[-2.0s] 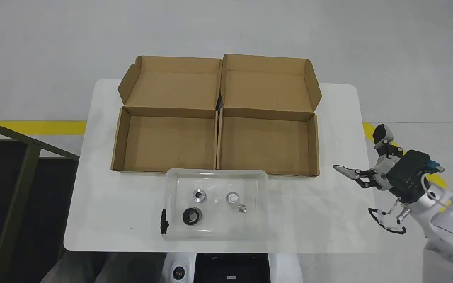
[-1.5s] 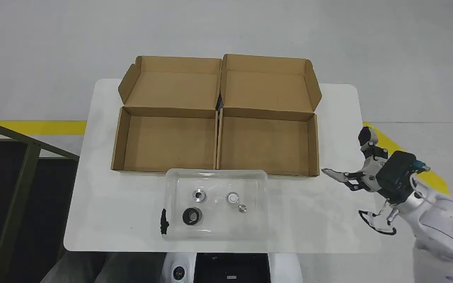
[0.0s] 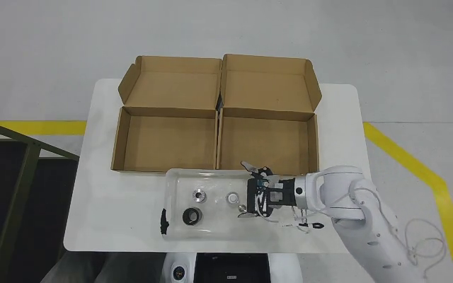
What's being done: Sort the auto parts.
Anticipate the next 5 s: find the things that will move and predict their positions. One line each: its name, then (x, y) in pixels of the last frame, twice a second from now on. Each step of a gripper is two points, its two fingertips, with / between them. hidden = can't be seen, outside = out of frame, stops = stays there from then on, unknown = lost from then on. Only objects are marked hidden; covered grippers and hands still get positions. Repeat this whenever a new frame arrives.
small white dropper bottle: (233, 199) hidden hidden hidden (224, 190) (219, 169) (227, 144) (235, 132) stops
robot's right gripper: (240, 219)/(242, 165) (229, 229)/(227, 177) (229, 227)/(226, 180) (228, 208)/(228, 192) (217, 199)/(217, 184) (213, 177)/(214, 160) (221, 153)/(224, 134) (231, 139)/(235, 122) (233, 135)/(237, 121) (233, 140)/(236, 128) (232, 136)/(235, 126)

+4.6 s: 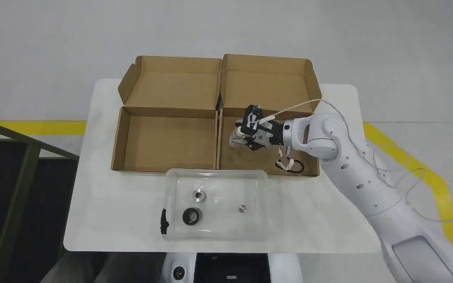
robot's right gripper: (233, 140)/(236, 129) (231, 136)/(234, 126) (228, 137)/(233, 119) (229, 134)/(233, 111) (226, 179)/(228, 150) (232, 208)/(231, 179) (234, 221)/(232, 194) (236, 220)/(233, 196) (242, 219)/(238, 196) (244, 220)/(239, 197) (242, 211)/(240, 205)

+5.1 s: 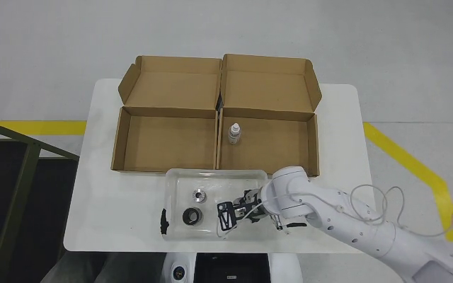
small metal fitting: (241, 209) (231, 199) (223, 180) (227, 156) (240, 146) (253, 135) (251, 136) (250, 138) (249, 139) hidden hidden
robot's right gripper: (241, 212)/(240, 207) (229, 205)/(228, 199) (218, 184)/(218, 178) (227, 157)/(227, 150) (241, 141)/(243, 134) (250, 138)/(251, 132) (253, 139)/(254, 134) (254, 137)/(254, 131) (250, 140)/(250, 135) (249, 144)/(250, 137) (247, 146)/(249, 131)

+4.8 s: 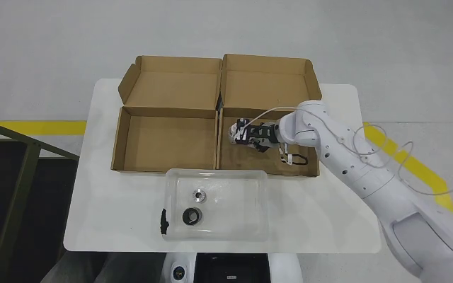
robot's right gripper: (248, 147)/(250, 135) (247, 143)/(250, 125) (236, 155)/(239, 132) (216, 181)/(216, 155) (200, 200)/(196, 175) (197, 203)/(191, 181) (202, 202)/(196, 182) (204, 206)/(196, 186) (202, 204)/(193, 185) (201, 204)/(194, 188) (198, 200)/(193, 189)

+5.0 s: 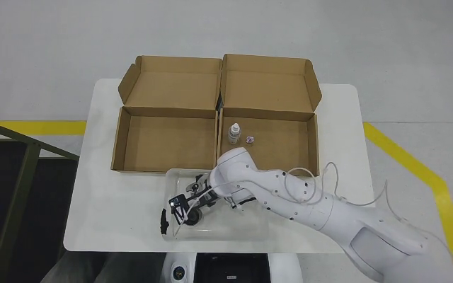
silver metal bushing: (197, 195) (193, 192) (188, 184) (186, 168) (190, 150) (192, 139) (196, 132) (200, 132) stops
robot's right gripper: (198, 200)/(193, 189) (195, 198)/(190, 186) (189, 191)/(184, 178) (186, 174)/(182, 160) (189, 160)/(186, 147) (193, 148)/(190, 136) (193, 141)/(191, 129) (196, 141)/(195, 130) (199, 138)/(197, 127) (198, 138)/(196, 121) (184, 137)/(182, 117)

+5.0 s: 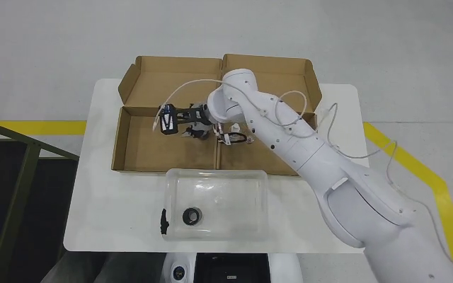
black ring: (192, 216) (192, 216) (192, 216) (192, 216) (192, 216) (192, 216) (192, 216) (192, 216) (191, 215) (189, 208) (188, 204)
robot's right gripper: (184, 137)/(182, 117) (187, 146)/(187, 123) (196, 182)/(197, 156) (194, 210)/(193, 182) (197, 219)/(194, 192) (199, 228)/(192, 198) (198, 230)/(190, 198) (197, 231)/(186, 199) (191, 225)/(185, 206) (189, 223)/(183, 205) (190, 214)/(186, 194)

